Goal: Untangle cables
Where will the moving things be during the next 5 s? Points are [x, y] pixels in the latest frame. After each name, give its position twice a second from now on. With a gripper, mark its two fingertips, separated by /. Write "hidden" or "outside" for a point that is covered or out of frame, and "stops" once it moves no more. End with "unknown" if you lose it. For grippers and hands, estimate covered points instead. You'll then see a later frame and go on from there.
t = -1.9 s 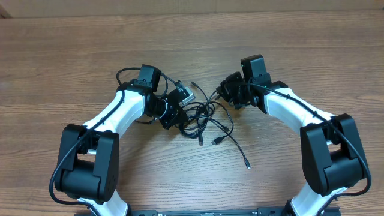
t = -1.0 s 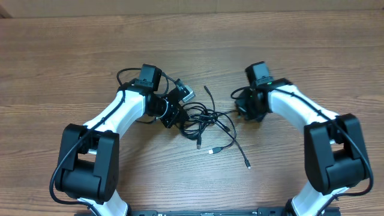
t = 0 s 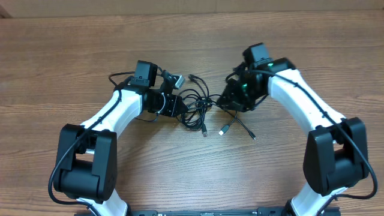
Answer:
tangled black cable bundle: [202, 108] [199, 108] [197, 107] [197, 108] [196, 108] [196, 108] [194, 111] [195, 109] [197, 109] [195, 106] [193, 101]
robot's left gripper: [185, 109]/[185, 109] [182, 108]/[182, 108] [184, 109]/[184, 109] [186, 111]/[186, 111] [188, 112]/[188, 112] [183, 115]/[184, 115] [178, 116]/[178, 117] [165, 118]/[178, 120] [177, 111]/[191, 113] [181, 111]/[196, 116] [185, 106]/[186, 106]
robot's right gripper: [217, 104]/[223, 107] [210, 102]/[215, 106] [205, 104]/[209, 109] [207, 101]/[211, 105] [204, 103]/[208, 108] [200, 103]/[203, 106] [204, 104]/[204, 104] [208, 100]/[208, 100] [206, 96]/[206, 96] [198, 91]/[198, 91] [196, 90]/[196, 90]

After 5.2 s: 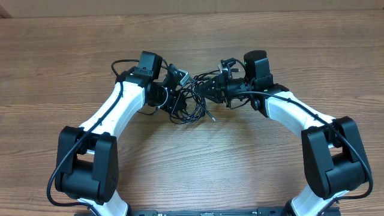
robot's left gripper: [185, 105]/[185, 106] [185, 109]/[185, 109] [186, 107]/[186, 107] [188, 111]/[189, 111] [184, 106]/[184, 106] [184, 108]/[184, 108] [185, 109]/[185, 109] [191, 113]/[191, 113] stops
robot's right gripper: [196, 91]/[196, 92] [203, 95]/[210, 102] [211, 112]/[212, 114] [208, 107]/[208, 107] [223, 118]/[223, 118] [213, 117]/[213, 117] [211, 115]/[211, 115] [205, 114]/[205, 114] [212, 118]/[212, 118] stops

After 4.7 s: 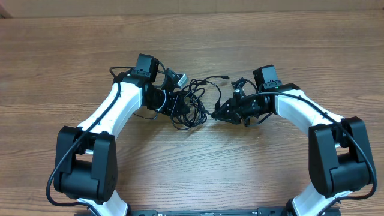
tangled black cable bundle: [193, 103] [194, 103] [193, 103] [193, 103] [192, 104] [193, 105] [191, 108] [184, 118] [190, 127] [193, 132] [193, 132]
robot's left gripper: [188, 111]/[189, 111] [189, 111]/[189, 111] [189, 111]/[189, 111] [190, 113]/[190, 113] [192, 113]/[192, 113] [195, 112]/[195, 112] [191, 116]/[192, 117] [183, 125]/[183, 125] [187, 137]/[187, 137] [185, 135]/[185, 135] [185, 135]/[185, 135]
robot's right gripper: [213, 117]/[213, 117] [213, 116]/[213, 116] [207, 115]/[207, 115] [202, 111]/[202, 111] [199, 109]/[199, 109] [192, 111]/[192, 111] [205, 111]/[205, 111] [224, 101]/[231, 107] [224, 92]/[231, 101] [220, 107]/[226, 116] [211, 109]/[217, 117]

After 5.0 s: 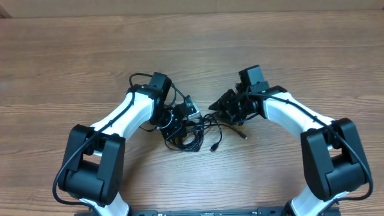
tangled black cable bundle: [193, 132] [194, 130] [194, 126] [193, 123] [191, 121] [190, 120] [190, 120] [188, 121] [187, 121] [186, 121] [189, 119]
robot's left gripper: [185, 135]/[185, 135] [185, 134]/[185, 134] [185, 132]/[185, 132] [182, 126]/[186, 131] [174, 100]/[188, 108] [172, 117]/[183, 122] [159, 121]/[173, 124] [148, 123]/[158, 124] [164, 93]/[181, 100] [181, 104]/[200, 123] [190, 117]/[192, 119]
robot's right gripper: [211, 109]/[217, 117] [221, 107]/[221, 107] [239, 80]/[239, 80] [240, 97]/[242, 98] [227, 95]/[241, 102] [229, 95]/[244, 103] [230, 105]/[246, 113] [224, 110]/[240, 117] [226, 109]/[244, 119] [247, 103]/[267, 118] [247, 102]/[267, 117]

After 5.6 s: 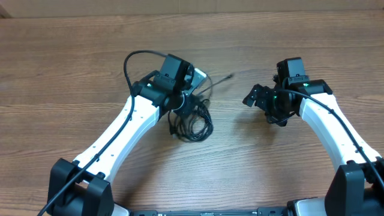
tangled black cable bundle: [193, 117] [191, 118] [192, 116] [193, 115] [195, 101] [196, 100] [197, 100] [197, 100] [197, 100] [197, 100] [193, 93]
robot's left gripper: [185, 103]/[186, 104] [183, 107]/[193, 109] [205, 126]/[217, 130] [202, 128]/[209, 130] [202, 111]/[202, 111] [176, 81]/[179, 82] [186, 101]/[188, 102] [201, 110]/[211, 116] [198, 111]/[209, 115] [204, 115]/[204, 115] [200, 105]/[200, 105]
robot's right gripper: [246, 102]/[267, 117] [246, 102]/[267, 116] [246, 102]/[267, 116] [246, 102]/[267, 117] [243, 102]/[256, 112] [226, 94]/[238, 101] [231, 95]/[241, 102] [238, 97]/[249, 105] [238, 97]/[250, 105] [238, 98]/[250, 107] [230, 105]/[238, 112]

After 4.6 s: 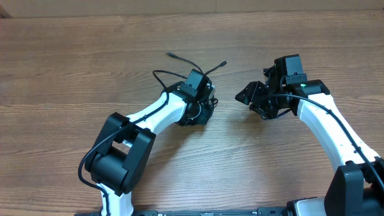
tangled black cable bundle: [197, 100] [193, 92] [197, 95] [199, 96] [201, 98] [193, 94] [184, 94] [181, 98] [186, 100] stops
robot's left gripper: [202, 117]/[202, 117] [199, 103]/[199, 103] [205, 104]/[205, 104] [206, 106]/[206, 106] [208, 108]/[208, 108] [199, 105]/[199, 105] [188, 98]/[188, 98] [185, 98]/[189, 98] [169, 103]/[178, 102] [159, 108]/[166, 106] [161, 111]/[168, 108]
robot's right gripper: [238, 99]/[249, 107] [225, 107]/[232, 114] [211, 97]/[217, 105] [213, 94]/[217, 101] [214, 100]/[214, 101] [204, 97]/[204, 97] [204, 118]/[204, 118] [221, 127]/[230, 132] [222, 112]/[230, 116] [198, 102]/[205, 105] [187, 106]/[194, 109]

